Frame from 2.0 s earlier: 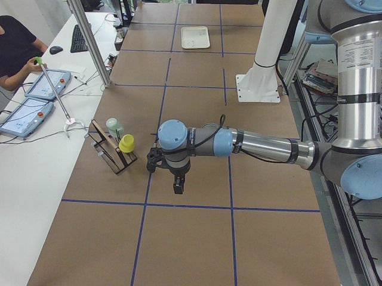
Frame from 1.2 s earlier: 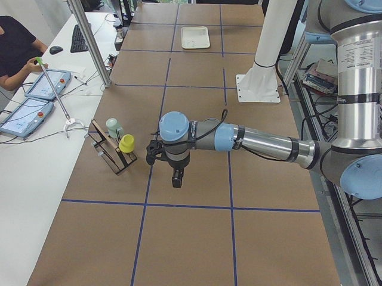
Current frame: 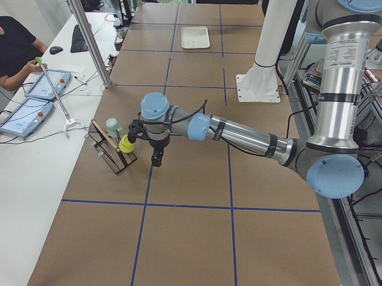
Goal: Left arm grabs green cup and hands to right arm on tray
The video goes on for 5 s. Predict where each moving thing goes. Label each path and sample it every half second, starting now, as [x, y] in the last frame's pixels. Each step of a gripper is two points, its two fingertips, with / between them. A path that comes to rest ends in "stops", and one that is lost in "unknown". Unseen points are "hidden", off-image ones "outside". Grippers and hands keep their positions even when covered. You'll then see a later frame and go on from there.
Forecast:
pale green cup: [115, 127] [115, 127] [115, 127] [115, 127] [115, 127] [115, 127] [114, 124] [110, 111] [119, 95] [144, 81] [171, 70]
robot's left gripper: [158, 164]/[163, 145] [137, 139]/[142, 123] [116, 128]/[120, 114] [113, 125]/[117, 112] [111, 128]/[114, 116] [112, 130]/[115, 118] [113, 130]/[116, 118] [106, 117]/[108, 108] [116, 94]/[117, 85] [154, 83]/[153, 74] [175, 73]/[173, 64]
robot's right gripper: [202, 3]/outside [201, 4]/[199, 0] [200, 4]/[199, 0] [201, 5]/[199, 1] [201, 6]/[200, 2] [201, 6]/[200, 2] [201, 6]/[200, 3] [201, 7]/[200, 3] [200, 8]/[198, 5] [194, 10]/[192, 7] [191, 12]/[188, 11]

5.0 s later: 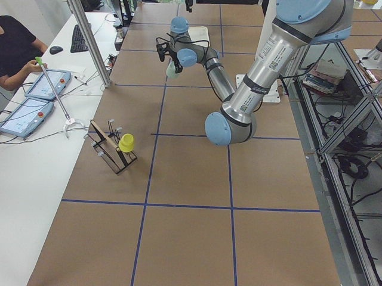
pale green cup: [173, 69] hidden hidden hidden hidden [188, 53] [194, 44] [197, 42] [200, 40] [203, 39] [205, 40]
robot's left gripper: [176, 73]/[173, 64] [183, 64]/[181, 54] [186, 58]/[183, 47] [186, 58]/[183, 47] [187, 59]/[184, 48] [192, 60]/[188, 50] [199, 53]/[194, 43] [204, 49]/[199, 40] stops
robot's right gripper: [190, 12]/[188, 11] [186, 18]/[184, 17] [185, 23]/[184, 23] [187, 30]/[188, 33] [194, 34]/[195, 41] [198, 28]/[198, 38] [202, 26]/[201, 38] [204, 25]/[202, 38] [204, 25]/[204, 37] [205, 30]/[204, 36] [205, 34]/[205, 34]

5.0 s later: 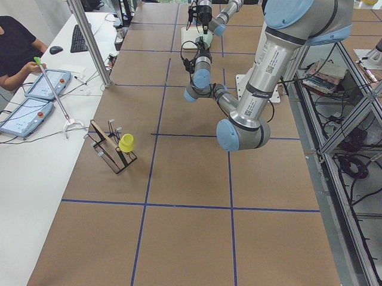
pale green cup: [205, 40] [205, 40] [203, 41] [193, 41] [187, 38] [185, 33] [190, 28] [194, 28] [194, 32] stops
robot's left gripper: [207, 48]/[201, 38] [207, 50]/[200, 37] [196, 58]/[189, 45] [179, 76]/[172, 62] [168, 91]/[163, 76] [160, 107]/[156, 91] [156, 124]/[154, 108] [156, 133]/[155, 117] [157, 134]/[156, 118] [158, 133]/[157, 117] [160, 138]/[159, 122]
robot's right gripper: [205, 34]/[205, 34] [206, 34]/[206, 35] [205, 35]/[205, 36] [194, 37]/[194, 37] [186, 36]/[186, 36] [185, 31]/[185, 31] [193, 25]/[193, 25] [195, 28]/[195, 28] [195, 32]/[195, 32] [196, 33]/[195, 31] [194, 18]/[192, 13]

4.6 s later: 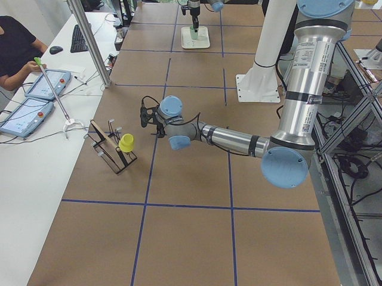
robot's left gripper: [158, 133]/[157, 117] [162, 143]/[162, 126] [166, 178]/[170, 160] [165, 207]/[173, 187] [182, 204]/[185, 183] [192, 199]/[193, 178] [195, 194]/[195, 173] [193, 189]/[193, 168] [191, 188]/[191, 167] [191, 190]/[192, 169] [190, 192]/[190, 171]
robot's right gripper: [196, 32]/[195, 29] [194, 15]/[193, 11] [199, 9]/[197, 4] [201, 6]/[199, 1] [198, 5]/[196, 0] [196, 4]/outside [196, 3]/outside [197, 4]/outside [201, 4]/outside stops

